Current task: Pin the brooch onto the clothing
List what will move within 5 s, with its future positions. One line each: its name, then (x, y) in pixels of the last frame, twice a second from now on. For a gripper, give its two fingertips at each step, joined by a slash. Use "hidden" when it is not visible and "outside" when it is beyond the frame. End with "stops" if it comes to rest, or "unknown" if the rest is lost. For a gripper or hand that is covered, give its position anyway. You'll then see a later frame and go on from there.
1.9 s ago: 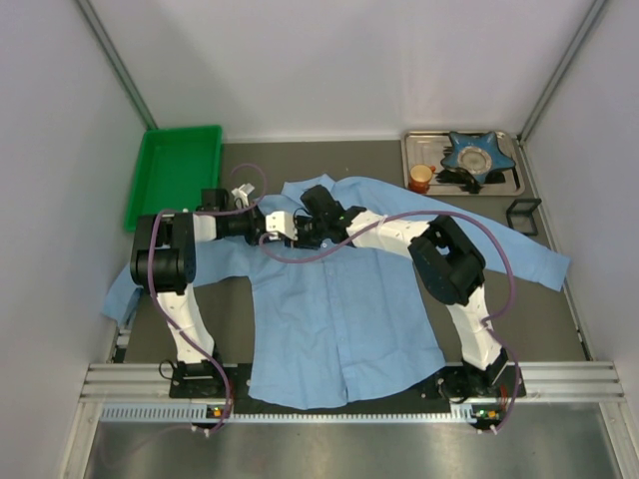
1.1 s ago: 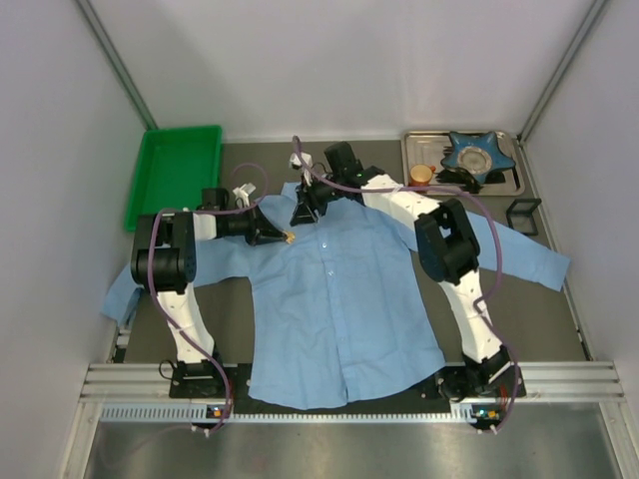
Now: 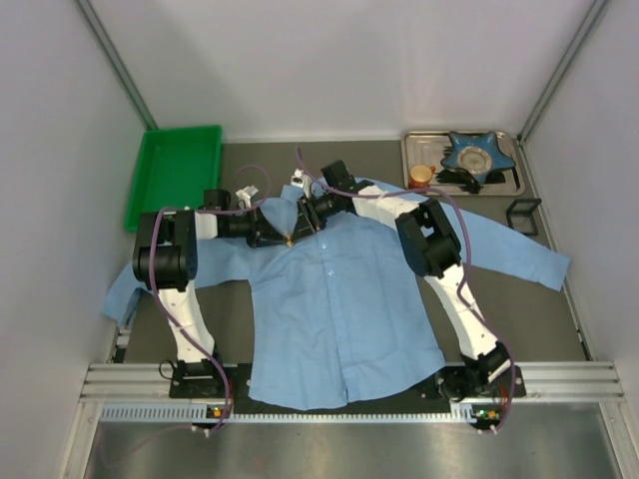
robot's left gripper: (288, 239)/(288, 239) (288, 239)/(288, 239) (287, 240)/(288, 239) (285, 243)/(289, 239) (279, 235)/(285, 233) (270, 237)/(276, 241) (282, 246)/(285, 258) (283, 255)/(284, 265) (284, 252)/(285, 259) (285, 253)/(285, 253) (286, 247)/(286, 247)

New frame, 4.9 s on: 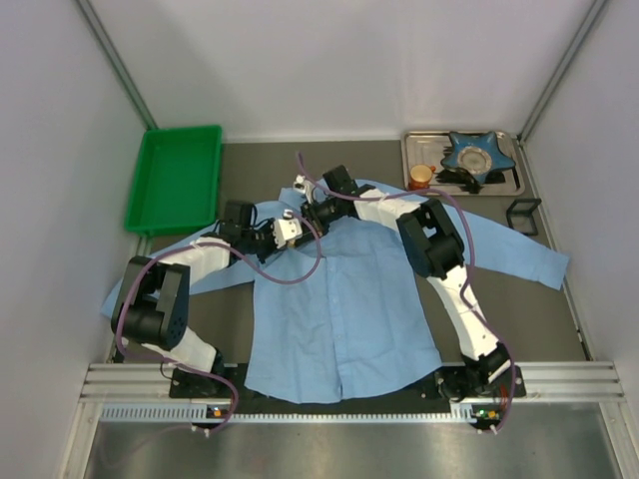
robot's left gripper: (286, 247)/(286, 247) (282, 250)/(284, 262) (288, 250)/(289, 264) (292, 250)/(292, 258) (291, 261)/(291, 261) (289, 267)/(288, 270) (280, 255)/(280, 263) (286, 253)/(285, 264) (285, 252)/(285, 262) (285, 252)/(285, 262) (285, 259)/(285, 259)

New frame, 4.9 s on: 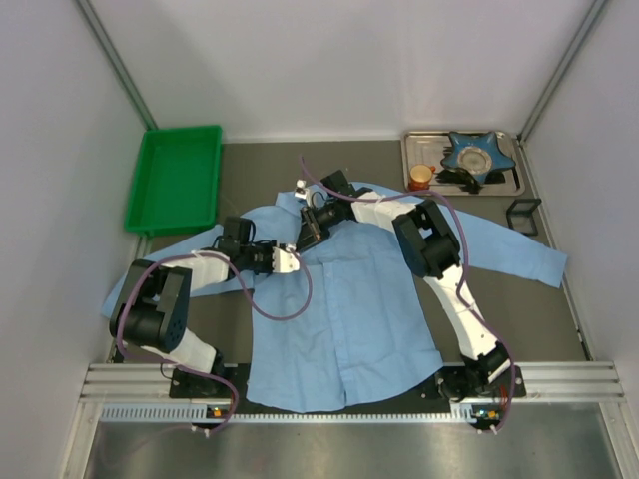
robot's left gripper: (285, 257)/(285, 261) (285, 257)/(285, 257) (284, 257)/(284, 257) (282, 257)/(283, 260) (273, 248)/(279, 260) (289, 241)/(294, 256) (291, 254)/(293, 270) (289, 252)/(292, 267) stops

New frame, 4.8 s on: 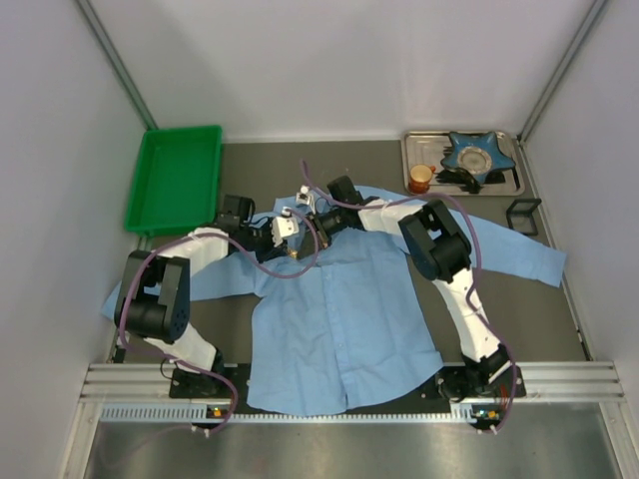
robot's left gripper: (288, 250)/(289, 254) (284, 248)/(286, 259) (278, 250)/(279, 270) (284, 252)/(286, 267) (286, 257)/(286, 263) (287, 258)/(287, 262) (287, 256)/(288, 263) (286, 255)/(287, 261) stops

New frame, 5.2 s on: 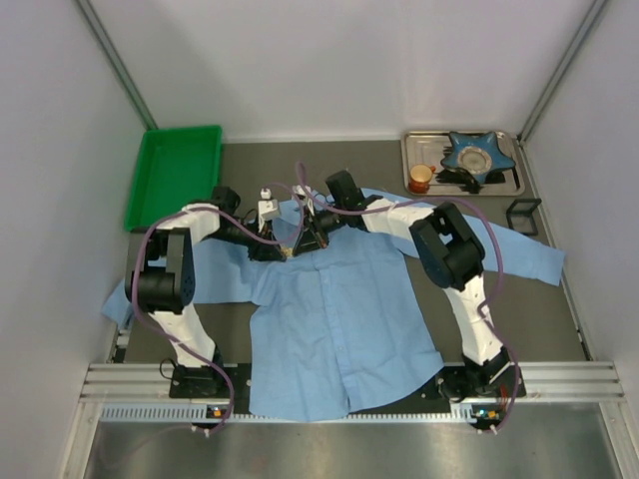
robot's left gripper: (285, 256)/(286, 259) (285, 255)/(285, 257) (285, 255)/(286, 256) (285, 254)/(286, 255) (286, 255)/(286, 256) (283, 252)/(285, 255) (281, 250)/(284, 256) (270, 241)/(274, 249) (277, 244)/(283, 251) (263, 203)/(275, 214) (260, 208)/(270, 217)
robot's right gripper: (292, 255)/(292, 255) (292, 253)/(292, 253) (292, 252)/(292, 252) (291, 251)/(291, 251) (291, 252)/(291, 252) (291, 253)/(291, 253) (289, 255)/(289, 255) (293, 252)/(293, 252) (318, 255)/(319, 254) (328, 269)/(332, 263) (323, 279)/(326, 271)

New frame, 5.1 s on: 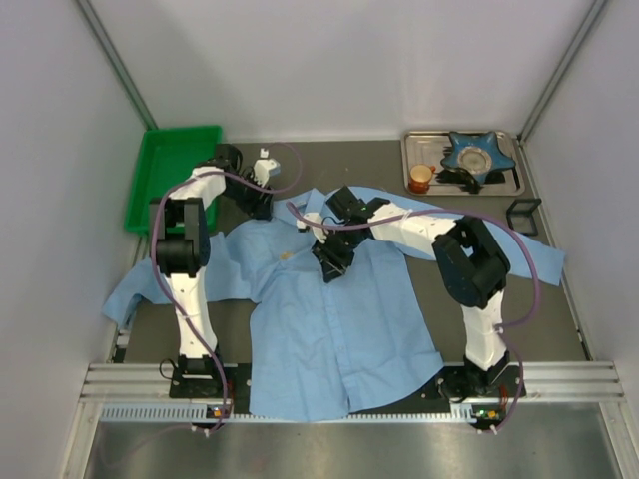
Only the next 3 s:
robot's left gripper: (262, 210)/(271, 219) (274, 216)/(274, 216) (272, 188)/(272, 188) (268, 182)/(278, 189) (251, 196)/(269, 207) (231, 226)/(250, 236) (237, 200)/(259, 212)
robot's right gripper: (325, 281)/(328, 273) (330, 288)/(333, 281) (330, 286)/(333, 280) (326, 278)/(330, 271) (365, 217)/(373, 212) (388, 222)/(394, 219) (389, 220)/(401, 214)

